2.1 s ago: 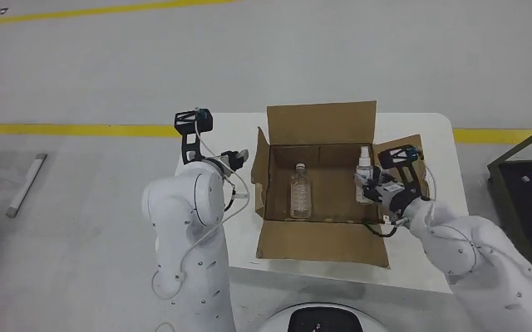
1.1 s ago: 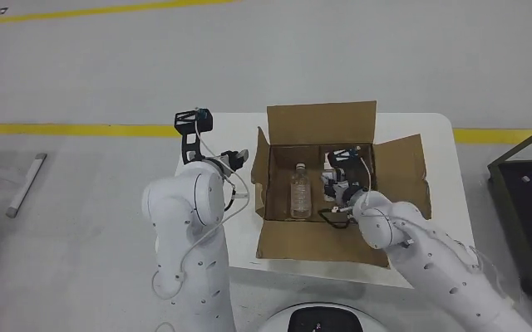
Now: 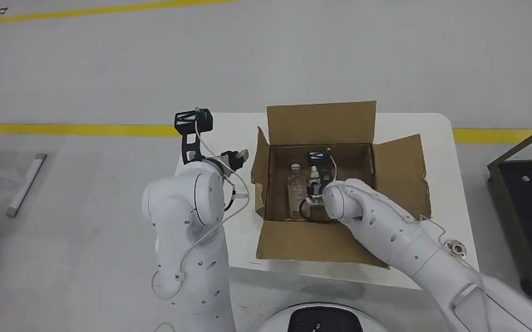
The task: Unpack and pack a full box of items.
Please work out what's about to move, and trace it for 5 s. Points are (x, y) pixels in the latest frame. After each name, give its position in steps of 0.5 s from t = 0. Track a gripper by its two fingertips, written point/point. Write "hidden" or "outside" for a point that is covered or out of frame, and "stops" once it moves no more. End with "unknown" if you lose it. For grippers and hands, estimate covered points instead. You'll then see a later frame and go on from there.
robot's right gripper: (309, 187)/(321, 186) (304, 189)/(323, 188) (296, 168)/(332, 165) (384, 149)/(429, 142) (419, 150)/(419, 150) (455, 162)/(456, 162) (476, 212)/(476, 212) (491, 226)/(492, 225) (471, 249)/(477, 246) (456, 256)/(475, 245) (452, 255)/(471, 245)

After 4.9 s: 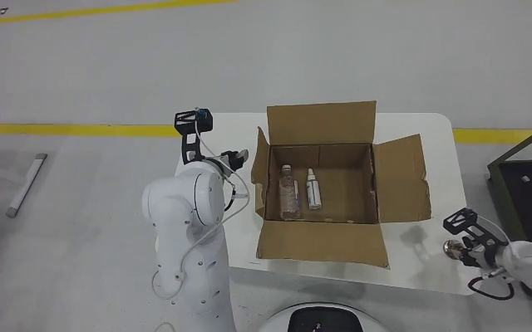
round metal flange: (455, 249) (455, 249) (455, 249) (453, 249) (471, 189) (449, 181) (427, 172) (369, 176) (343, 178) stops
robot's right gripper: (452, 256)/(471, 245) (450, 255)/(468, 245) (449, 255)/(466, 245) (453, 252)/(459, 248) (472, 191)/(480, 188) (459, 174)/(468, 168) (445, 174)/(453, 168) (341, 170)/(346, 164) (335, 170)/(340, 165) stops

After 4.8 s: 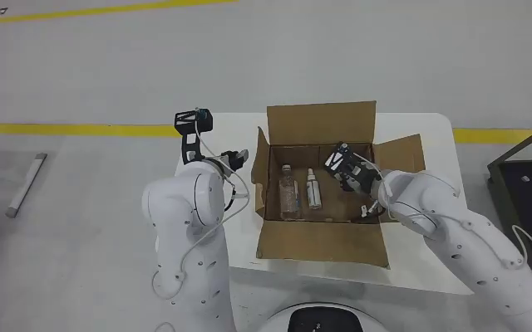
round metal flange: (343, 178) (343, 178) (343, 178) (342, 184) (341, 190) (341, 191) (341, 191) (341, 191) (341, 191) hidden hidden
robot's left gripper: (194, 161)/(251, 153) (194, 161)/(251, 153) (194, 161)/(251, 153) (197, 160)/(249, 153) (194, 161)/(251, 153) (194, 161)/(251, 153) (194, 161)/(251, 153) (194, 161)/(251, 153) (194, 161)/(251, 153) (194, 161)/(251, 153) (205, 158)/(255, 160)
robot's right gripper: (335, 170)/(340, 165) (335, 170)/(340, 165) (335, 170)/(340, 165) (331, 175)/(344, 160) (337, 169)/(338, 168) (347, 127)/(348, 127) (377, 109)/(377, 108) (481, 108)/(481, 108) (415, 170)/(415, 170) (373, 171)/(373, 171) (354, 178)/(354, 178)

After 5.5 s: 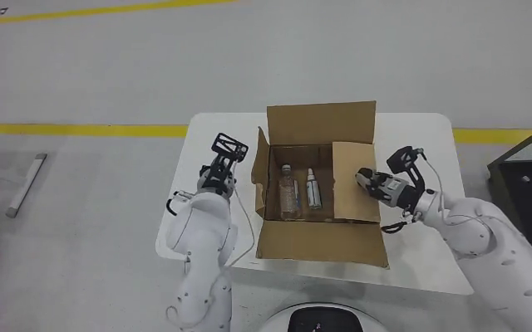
robot's left gripper: (222, 163)/(223, 163) (261, 161)/(261, 161) (289, 177)/(289, 177) (290, 182)/(290, 183) (283, 177)/(287, 181) (270, 172)/(288, 184) (222, 169)/(268, 190) (213, 170)/(263, 187) (205, 178)/(252, 202) (215, 210)/(247, 249) (237, 193)/(271, 233)
robot's right gripper: (355, 175)/(355, 175) (375, 156)/(375, 156) (403, 139)/(403, 139) (401, 113)/(401, 113) (369, 113)/(369, 113) (369, 124)/(369, 123) (363, 144)/(363, 143) (355, 161)/(356, 160) (358, 164)/(358, 164) stops

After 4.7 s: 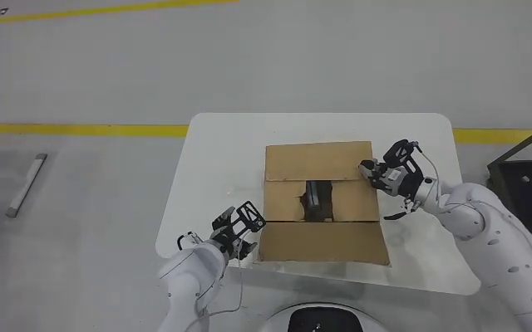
robot's left gripper: (225, 208)/(256, 249) (241, 183)/(277, 222) (231, 167)/(275, 195) (232, 167)/(273, 191) (225, 168)/(268, 192) (219, 166)/(258, 195) (236, 166)/(268, 196) (230, 154)/(268, 178) (217, 150)/(258, 171) (216, 170)/(249, 195) (240, 162)/(269, 191)
robot's right gripper: (358, 167)/(358, 167) (359, 167)/(359, 167) (366, 149)/(366, 148) (346, 164)/(347, 164) (341, 169)/(341, 169) (342, 169)/(342, 169) stops

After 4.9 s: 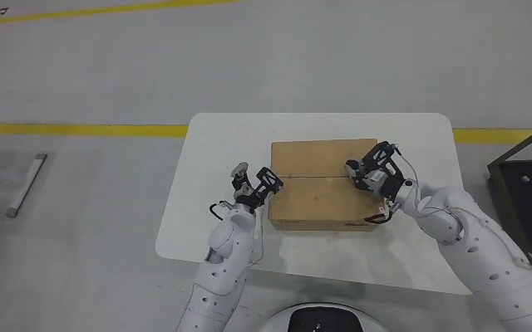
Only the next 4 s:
cardboard box: (327, 185) (327, 185) (327, 185) (324, 185) (314, 184) (315, 182) (308, 181) stops
robot's left gripper: (238, 163)/(268, 191) (246, 160)/(267, 180) (255, 169)/(255, 170) (250, 172)/(251, 172) (244, 161)/(251, 170) (221, 135)/(256, 166) (204, 136)/(238, 163) (197, 136)/(231, 161) (206, 157)/(238, 182)
robot's right gripper: (344, 166)/(344, 166) (345, 165)/(345, 165) (345, 166)/(345, 166) (342, 162)/(343, 162) (335, 168)/(336, 168) stops

